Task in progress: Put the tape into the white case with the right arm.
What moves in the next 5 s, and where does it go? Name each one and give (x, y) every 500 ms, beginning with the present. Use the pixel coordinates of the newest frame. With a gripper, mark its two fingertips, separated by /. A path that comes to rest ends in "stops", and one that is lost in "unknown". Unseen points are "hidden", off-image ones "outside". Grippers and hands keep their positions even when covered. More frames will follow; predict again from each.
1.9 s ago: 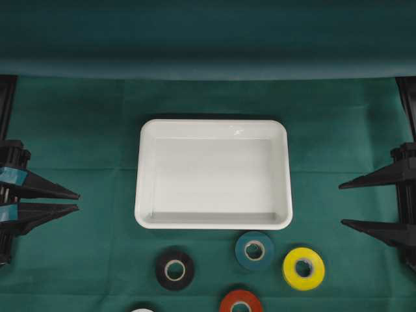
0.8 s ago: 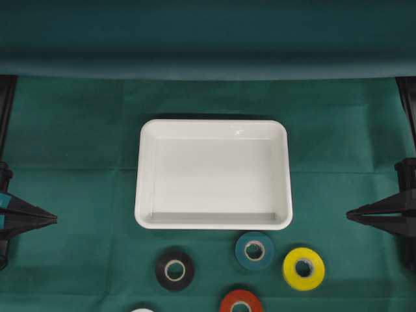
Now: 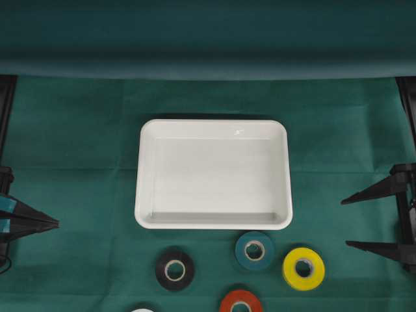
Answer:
right gripper: (341, 203)/(346, 242) (342, 210)/(347, 248) (342, 216)/(349, 255) (323, 223)/(330, 261) (304, 229)/(312, 268) (283, 235)/(291, 273) (263, 240)/(272, 277) (254, 245)/(264, 281) (250, 247)/(261, 282) (251, 249)/(257, 270) (250, 250)/(254, 266)

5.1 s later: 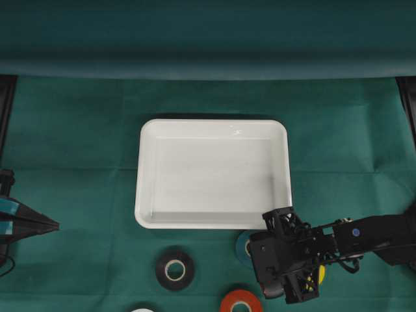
teal tape roll: (255, 249) (253, 254) (250, 244) (250, 206) (258, 162) (259, 153) (254, 162) stops
right gripper: (250, 250)/(254, 265) (250, 257)/(254, 273) (249, 249)/(253, 264) (248, 212)/(251, 226) (254, 168)/(256, 182) (256, 158)/(257, 173) (256, 153)/(257, 179) (262, 151)/(263, 183) (298, 159)/(296, 193) (330, 174)/(328, 209) (327, 210)/(334, 245)

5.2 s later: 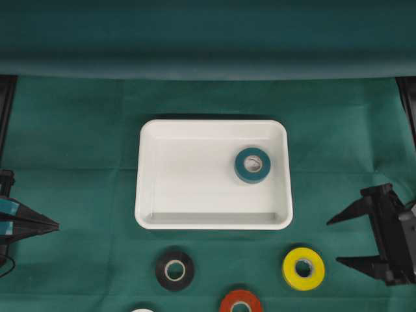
right gripper: (326, 224)/(336, 259) (319, 239)/(331, 274) (315, 248)/(328, 283) outside outside outside outside outside outside outside outside

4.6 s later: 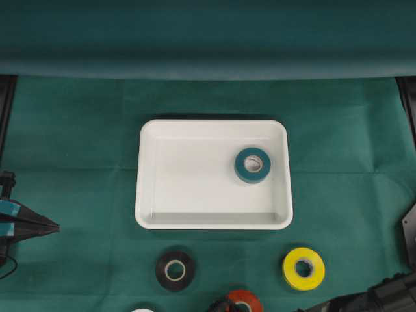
right gripper: outside outside outside (198, 197)/(202, 217) (201, 196)/(205, 218) (203, 194)/(208, 220) (244, 185)/(248, 221) (292, 193)/(298, 229) (309, 201)/(315, 236) (318, 208)/(325, 243) (318, 223)/(329, 258)

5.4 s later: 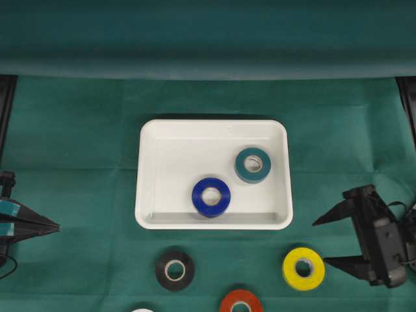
black tape roll: (175, 270) (175, 270) (175, 270) (175, 270) (175, 270) (175, 270) (174, 273) (173, 273) (173, 270) (194, 271) (228, 270)
right gripper: (312, 225)/(323, 259) (261, 229)/(270, 265) (208, 244)/(219, 278) (185, 256)/(198, 291) (171, 266)/(184, 298) (171, 270)/(181, 293) (172, 276)/(179, 292) (172, 278)/(178, 292) (172, 276)/(177, 291) (193, 277)/(199, 292) (228, 276)/(233, 291)

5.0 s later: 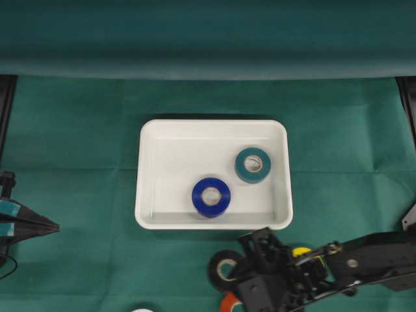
black tape roll: (229, 270) (249, 262) (256, 238) (259, 210) (259, 196) (255, 199) stops
right gripper: (228, 276)/(234, 291) (248, 267)/(253, 282) (254, 243)/(258, 258) (257, 215)/(260, 231) (264, 195)/(266, 217) (276, 186)/(278, 220) (318, 185)/(317, 220) (340, 200)/(341, 237) (337, 228)/(346, 266) (331, 244)/(343, 280) (313, 254)/(326, 291)

